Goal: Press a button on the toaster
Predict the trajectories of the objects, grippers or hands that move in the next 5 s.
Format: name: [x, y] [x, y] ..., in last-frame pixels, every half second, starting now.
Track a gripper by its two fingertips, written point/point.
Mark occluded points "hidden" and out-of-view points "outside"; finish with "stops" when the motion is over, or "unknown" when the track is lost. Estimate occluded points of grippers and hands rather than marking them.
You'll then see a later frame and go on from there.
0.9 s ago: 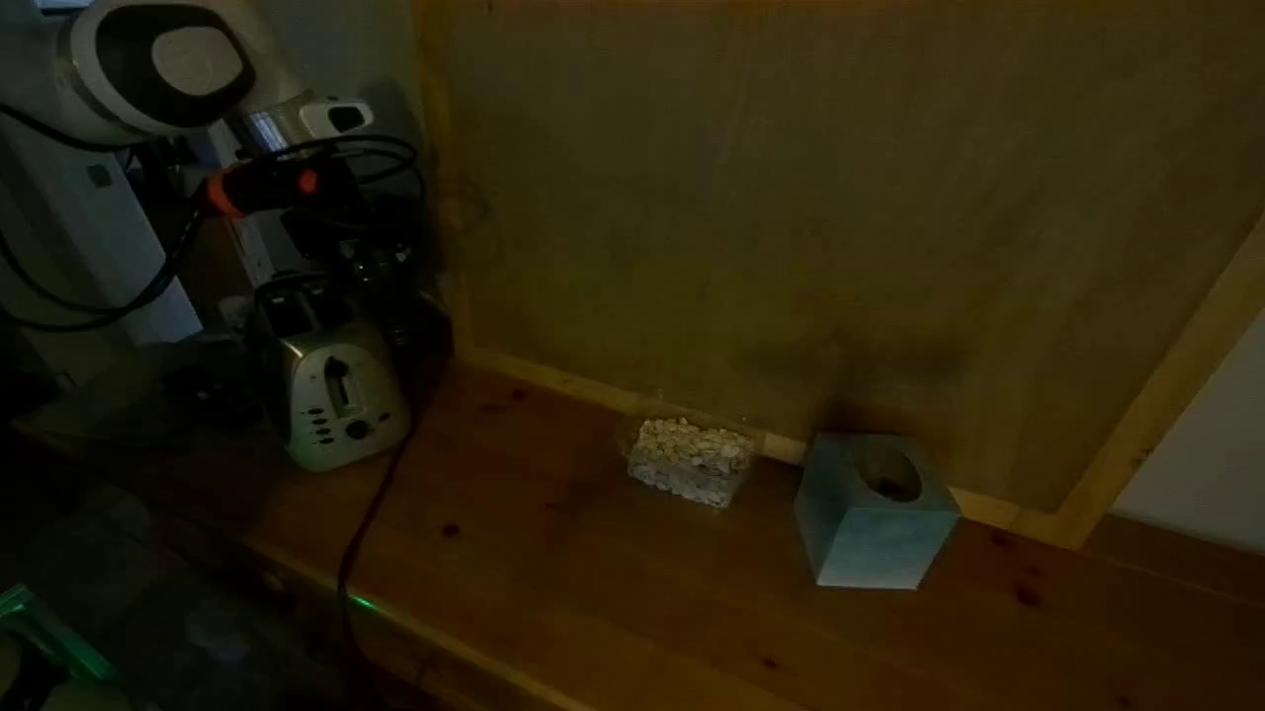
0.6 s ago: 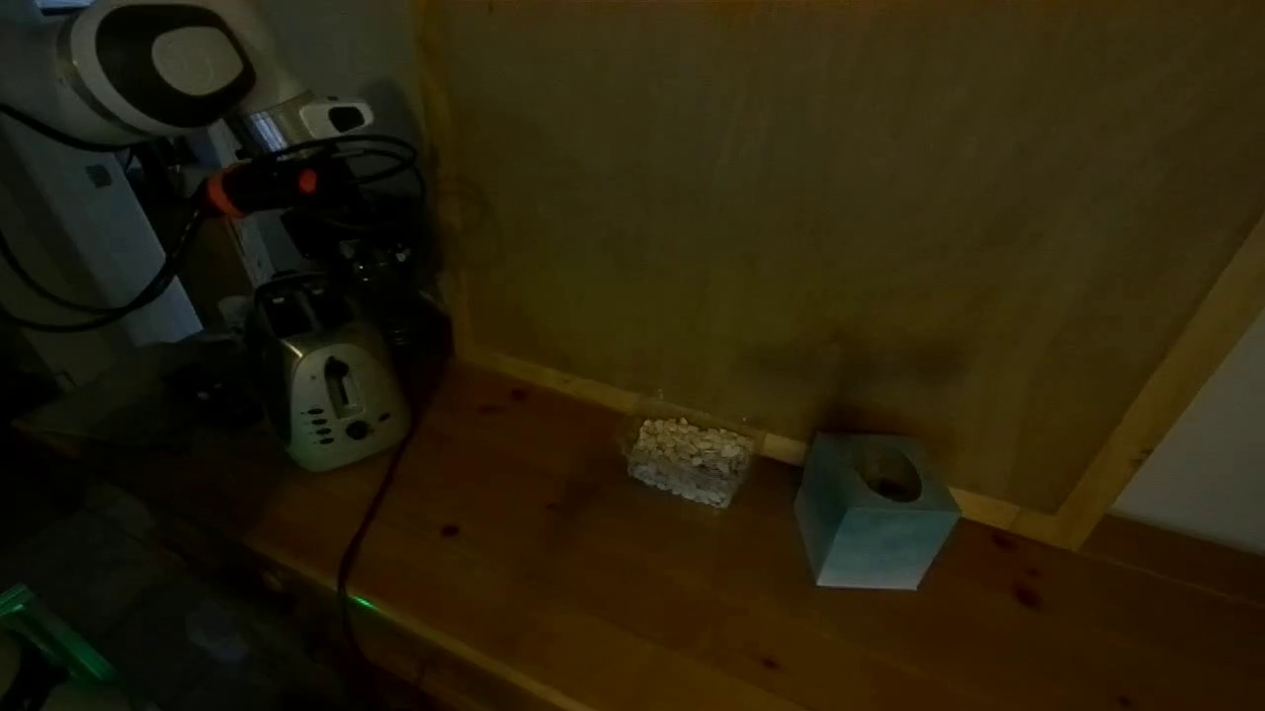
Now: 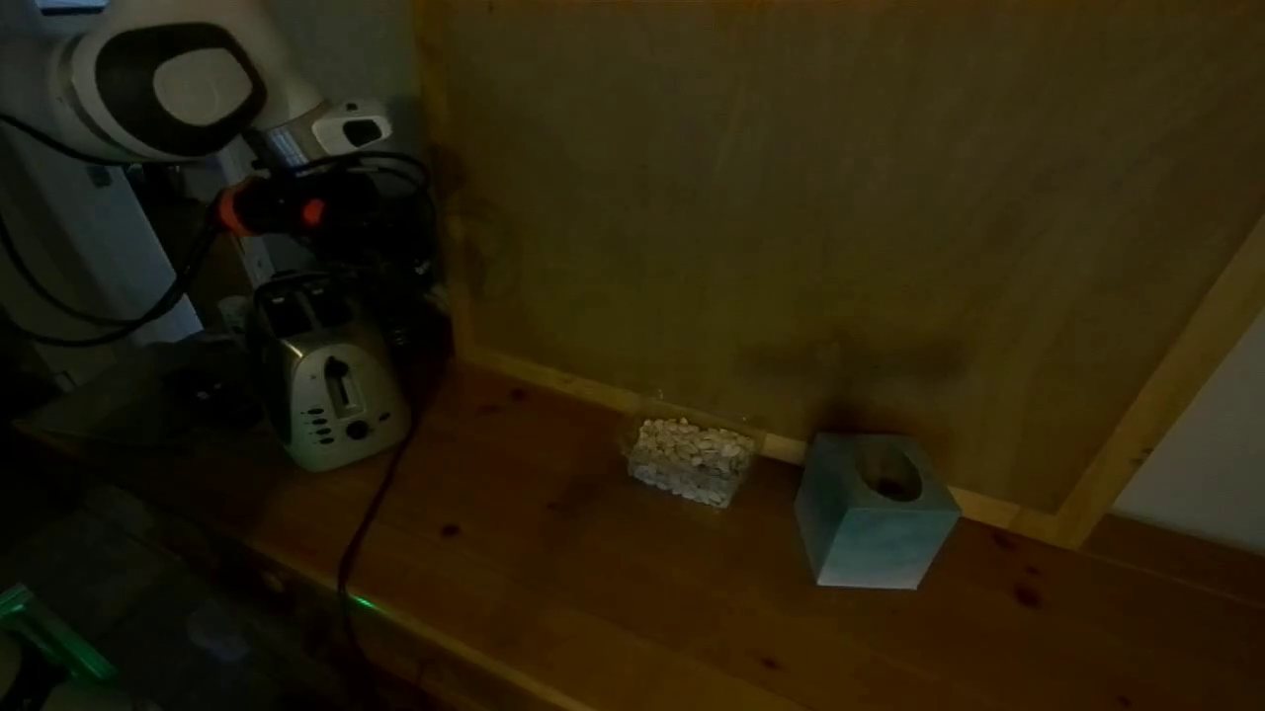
gripper: [427, 287]/[377, 283] [421, 342]/[382, 311] [410, 422]/[394, 370] [359, 478]/[367, 425] [328, 467]/[337, 447] [336, 459]/[336, 458] [318, 454]/[318, 454] stops

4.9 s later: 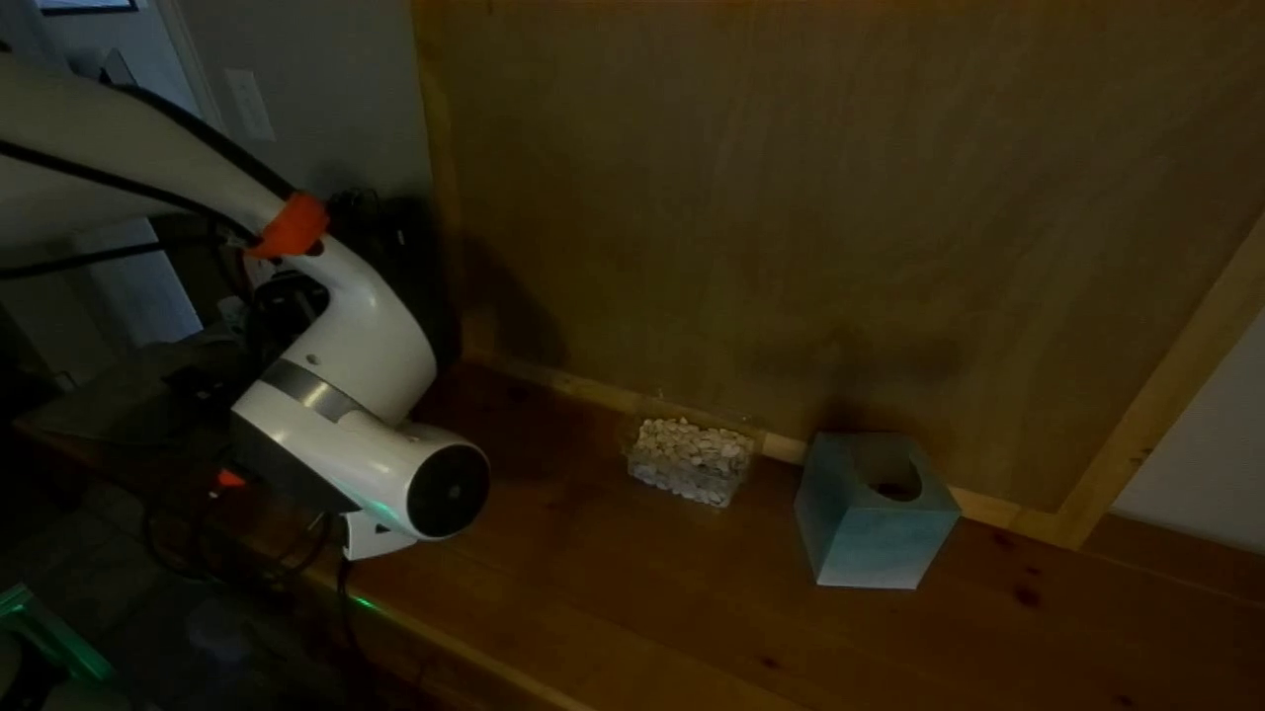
gripper: [324, 446]/[324, 446] [322, 445]/[323, 445] [322, 444]/[322, 444] [322, 444]/[323, 443] [323, 444]/[324, 444] [339, 461]/[349, 452] [359, 508]/[388, 463] [384, 507]/[408, 442] [387, 437]/[388, 385] [375, 361]/[350, 326] [355, 336]/[313, 310]

